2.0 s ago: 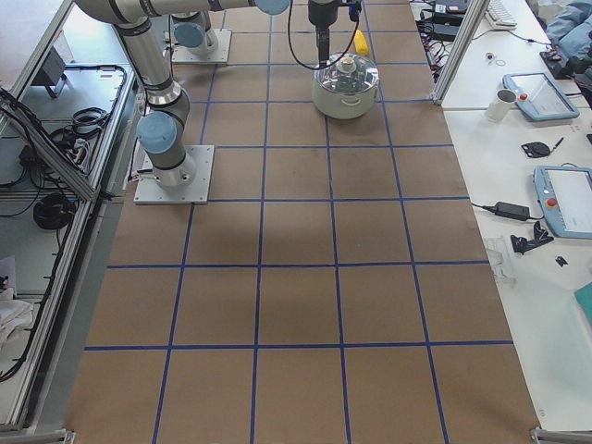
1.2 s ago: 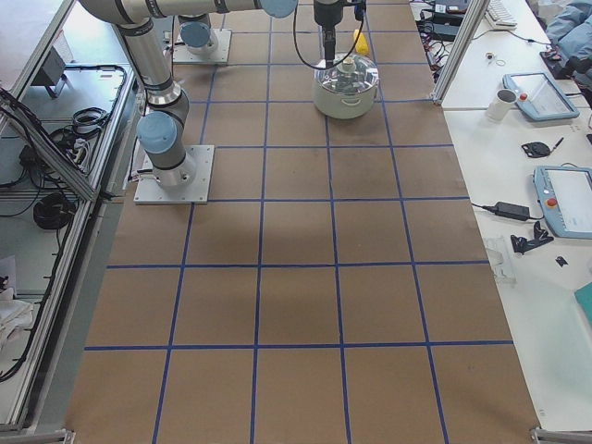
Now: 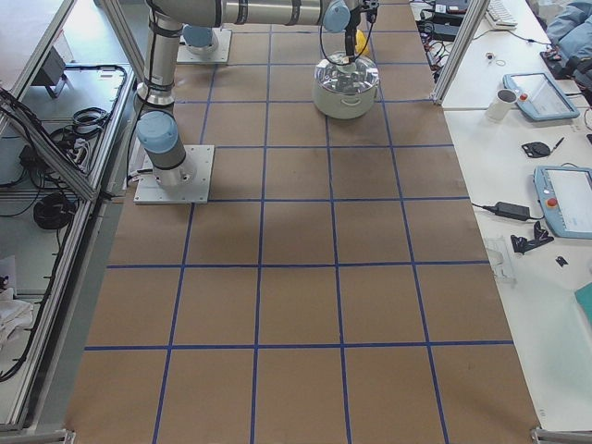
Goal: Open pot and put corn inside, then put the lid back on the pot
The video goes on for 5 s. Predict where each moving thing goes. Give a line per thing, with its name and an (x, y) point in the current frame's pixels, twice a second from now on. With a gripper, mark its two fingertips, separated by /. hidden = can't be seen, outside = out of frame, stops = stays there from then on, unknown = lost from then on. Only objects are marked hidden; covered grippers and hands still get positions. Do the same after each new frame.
glass pot lid: (346, 72) (346, 72) (345, 70) (343, 63) (341, 56) (336, 49) (330, 49) (334, 64) (335, 71) stops
yellow corn cob: (361, 43) (361, 43) (361, 41) (360, 34) (360, 28) (360, 20) (360, 19) (357, 35) (354, 52) (350, 70) (348, 78)
robot's left gripper: (366, 22)/(348, 29) (367, 30)/(349, 36) (368, 36)/(350, 41) (367, 41)/(349, 46) (362, 41)/(353, 43) (361, 17)/(353, 20) (361, 15)/(354, 18) (357, 32)/(349, 36) (351, 50)/(343, 54) (352, 70)/(344, 73) (350, 77)/(342, 80)
robot's right gripper: (354, 48)/(352, 63) (354, 56)/(353, 71) (352, 60)/(352, 72) (352, 64)/(352, 71) (353, 56)/(353, 63) (339, 36)/(339, 43) (336, 35)/(337, 43) (343, 54)/(345, 62) stops

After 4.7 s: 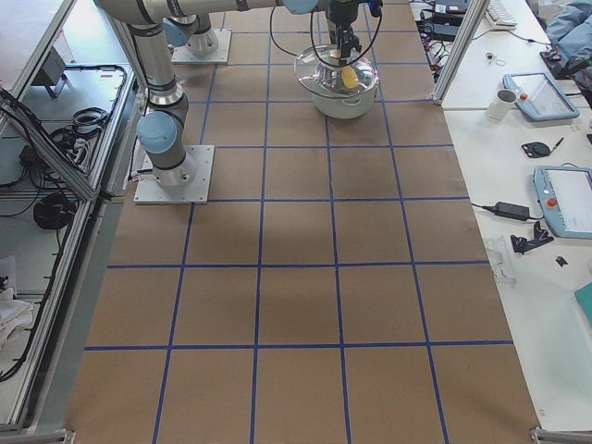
glass pot lid: (335, 71) (334, 71) (334, 70) (338, 67) (346, 60) (346, 62) (344, 66) (342, 69) stops
robot's left gripper: (351, 74)/(343, 77) (352, 76)/(340, 81) (354, 57)/(335, 65) (351, 15)/(333, 24) outside/(337, 5) outside/(328, 0) outside stops
robot's right gripper: (341, 57)/(343, 66) (340, 57)/(342, 66) (340, 57)/(342, 66) (342, 54)/(344, 63) (353, 47)/(354, 55) (351, 48)/(352, 55) (348, 52)/(349, 60) (347, 59)/(349, 67) (350, 62)/(351, 69) stops

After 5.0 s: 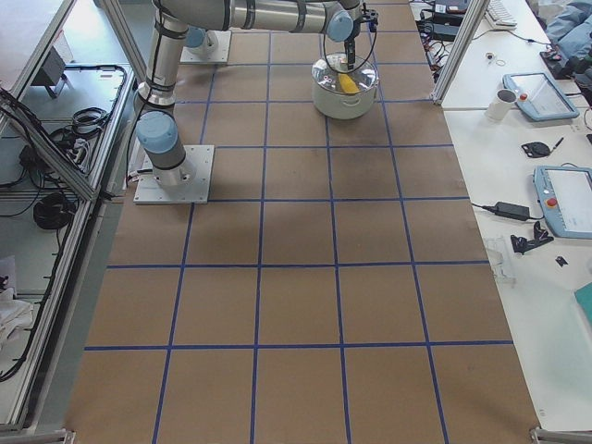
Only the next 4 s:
robot's right gripper: (350, 64)/(351, 71) (352, 62)/(353, 69) (352, 62)/(353, 70) (351, 64)/(352, 71) (349, 59)/(352, 73) (351, 55)/(354, 70) (340, 53)/(344, 69) (323, 56)/(328, 73) (319, 57)/(325, 75)

